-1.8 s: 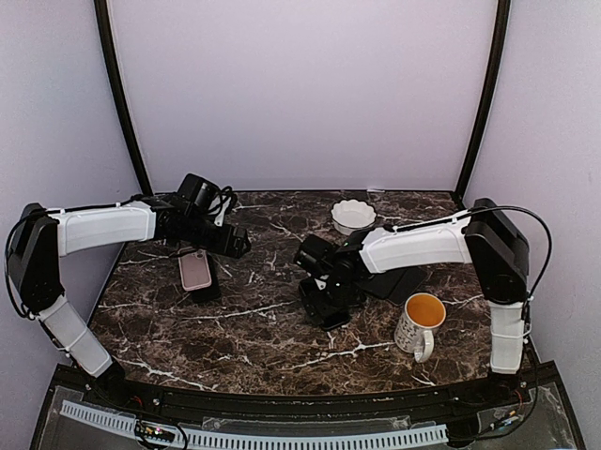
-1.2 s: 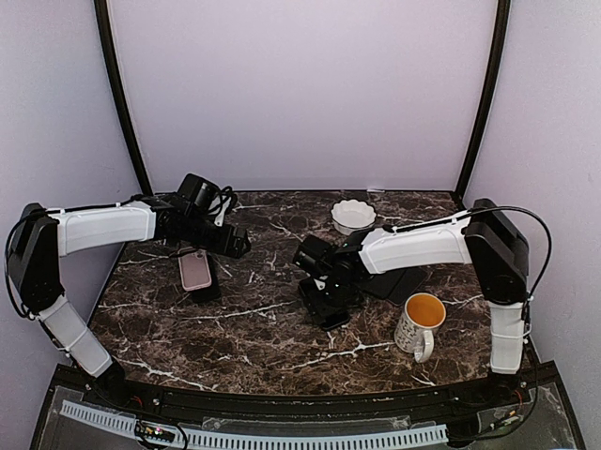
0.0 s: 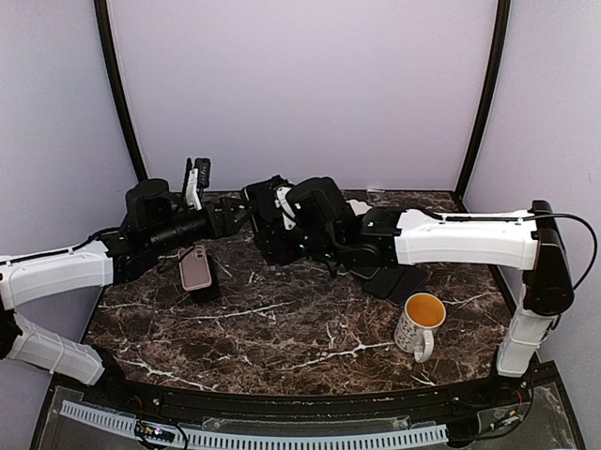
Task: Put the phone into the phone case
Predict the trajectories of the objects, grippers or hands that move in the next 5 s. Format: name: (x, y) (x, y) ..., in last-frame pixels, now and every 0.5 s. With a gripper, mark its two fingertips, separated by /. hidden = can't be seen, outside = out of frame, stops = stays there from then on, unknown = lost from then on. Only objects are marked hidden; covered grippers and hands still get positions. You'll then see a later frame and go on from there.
black phone in black case: (269, 223) (264, 220) (261, 229) (256, 250) (251, 256) (248, 257) (248, 260) (250, 262) (251, 248) (250, 243) (251, 243)
robot's left gripper: (236, 207)/(255, 204) (246, 201)/(252, 200) (252, 221)/(255, 222) (247, 238)/(248, 242) (243, 245)/(244, 250) (241, 246)/(242, 251) (243, 248)/(243, 253) (242, 251)/(243, 256) (240, 236)/(240, 241) (241, 229)/(241, 234) (244, 222)/(245, 237)
robot's right gripper: (258, 239)/(288, 226) (250, 235)/(279, 220) (259, 250)/(291, 221) (279, 228)/(280, 191) (244, 257)/(240, 220) (242, 255)/(240, 217) (242, 243)/(241, 230) (243, 247)/(243, 231) (271, 252)/(268, 232) (265, 236)/(264, 233) (265, 236)/(265, 232)

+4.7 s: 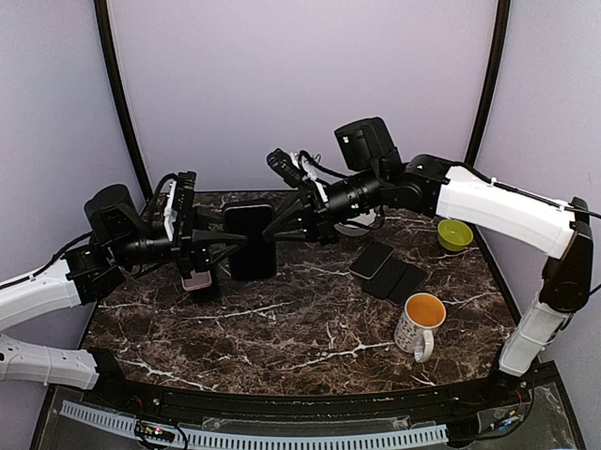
black phone in black case: (250, 242) (252, 244) (256, 244) (259, 249) (260, 250) (264, 248) (263, 247) (268, 248) (274, 250) (281, 252) (285, 259)
robot's left gripper: (245, 225)/(245, 239) (240, 214)/(242, 227) (248, 215)/(249, 219) (251, 220)/(251, 225) (248, 221)/(252, 237) (255, 250)/(256, 253) (251, 243)/(252, 246) (243, 219)/(256, 233) (232, 204)/(263, 220) (218, 209)/(249, 222) (218, 209)/(248, 222)
robot's right gripper: (265, 235)/(265, 232) (267, 237)/(266, 234) (269, 241)/(268, 226) (266, 230)/(266, 228) (268, 234)/(268, 231) (274, 234)/(274, 231) (276, 253)/(276, 244) (279, 241)/(279, 239) (296, 242)/(298, 243) (288, 251)/(290, 252) (292, 255)/(298, 258)

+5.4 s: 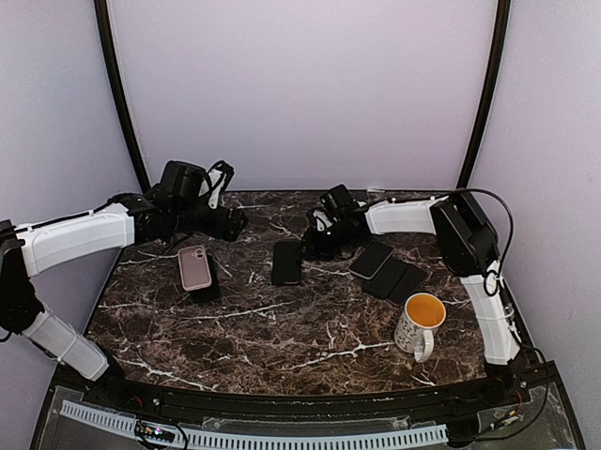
pink phone case: (194, 268) (194, 268) (194, 268) (187, 271) (183, 272) (183, 271) (184, 265) (198, 257) (221, 248) (248, 253) (290, 299)
robot's left gripper: (215, 210)/(245, 221) (168, 232)/(193, 231) (169, 259)/(182, 257) (177, 267)/(178, 267) (161, 263)/(170, 261) (169, 269)/(178, 267) (174, 267)/(175, 266) (191, 240)/(192, 240) (214, 226)/(215, 226) (219, 221)/(247, 226) (223, 205)/(252, 211)
robot's right gripper: (298, 254)/(308, 257) (306, 239)/(318, 237) (314, 247)/(327, 244) (314, 248)/(327, 244) (315, 249)/(327, 244) (316, 250)/(328, 245) (317, 250)/(330, 246) (284, 239)/(297, 234) (237, 236)/(254, 231) (260, 246)/(261, 245) (312, 313)/(314, 313)

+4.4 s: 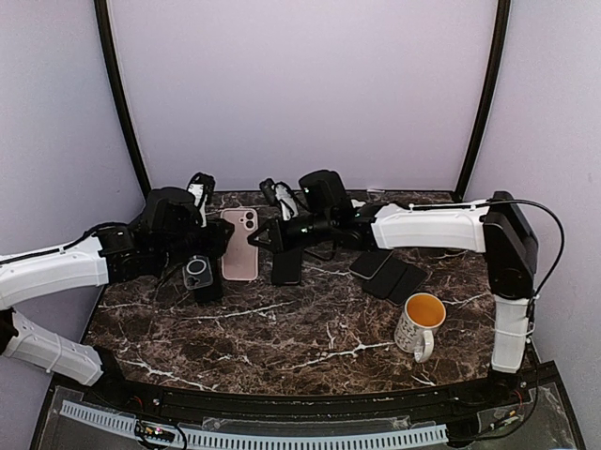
pink phone case: (239, 244) (282, 290) (312, 323) (314, 326) stops
silver-edged phone: (371, 260) hidden hidden (371, 260) (371, 260) (371, 260) (371, 260) (371, 260) (365, 263) (357, 276) (354, 294)
robot's left gripper: (217, 225)/(233, 227) (225, 202)/(255, 208) (217, 212)/(246, 218) (214, 207)/(243, 212) stops
robot's right gripper: (251, 240)/(253, 239) (306, 306)/(308, 306) (324, 317)/(337, 318) (329, 240)/(365, 240) (354, 236)/(387, 242) (356, 242)/(388, 248) (358, 242)/(390, 246) (359, 248)/(391, 250) (352, 252)/(382, 253) (332, 268)/(359, 262) (333, 302)/(363, 286)

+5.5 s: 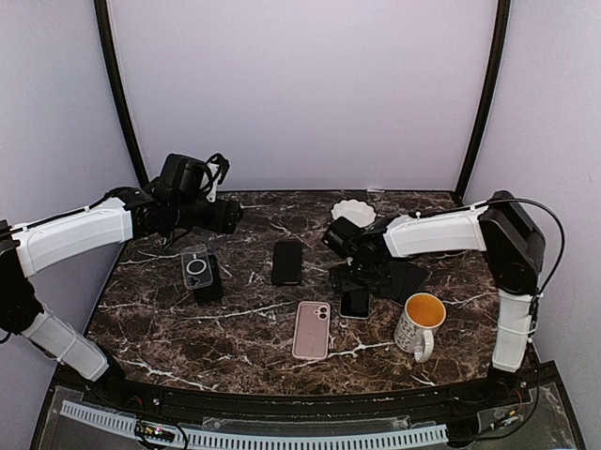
silver-edged phone: (355, 295) (355, 295) (347, 296) (344, 299) (348, 304) (351, 296) (318, 243) (293, 205) (275, 177) (257, 148) (268, 140)
robot's left gripper: (213, 206)/(242, 214) (214, 207)/(243, 215) (214, 207)/(242, 215) (214, 207)/(242, 215) (214, 207)/(242, 216) (216, 208)/(244, 217) (256, 212)/(280, 221) (269, 213)/(277, 215) (274, 207)/(275, 208) (235, 150)/(236, 151) (240, 141)/(241, 142)
robot's right gripper: (340, 289)/(375, 282) (338, 300)/(375, 299) (335, 304)/(362, 300) (339, 320)/(367, 308) (340, 319)/(364, 309) (342, 315)/(366, 303) (313, 263)/(337, 243) (296, 253)/(317, 223) (295, 243)/(315, 210) (283, 177)/(312, 156) (277, 165)/(280, 155)

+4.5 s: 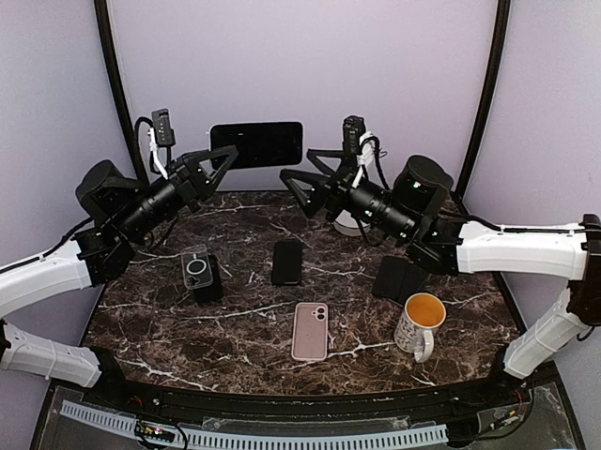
silver-edged phone: (256, 145) (269, 140) (278, 138) (287, 140) (299, 143) (310, 147) (300, 203) (287, 204) (263, 166) (259, 161) (263, 164)
robot's left gripper: (234, 149)/(235, 150) (242, 142)/(242, 143) (255, 145)/(255, 146) (261, 148)/(261, 149) (265, 148)/(264, 150) (243, 168)/(256, 204) (282, 225)/(284, 240) (280, 236)/(281, 239) (262, 191)/(265, 193) (258, 186)/(261, 188) (260, 194)/(276, 205)
robot's right gripper: (281, 175)/(306, 155) (278, 163)/(281, 153) (279, 159)/(280, 153) (284, 150)/(287, 142) (290, 143)/(291, 141) (306, 155)/(307, 151) (296, 228)/(296, 223) (288, 226)/(294, 190) (250, 180)/(287, 163) (236, 164)/(275, 149) (251, 172)/(277, 160)

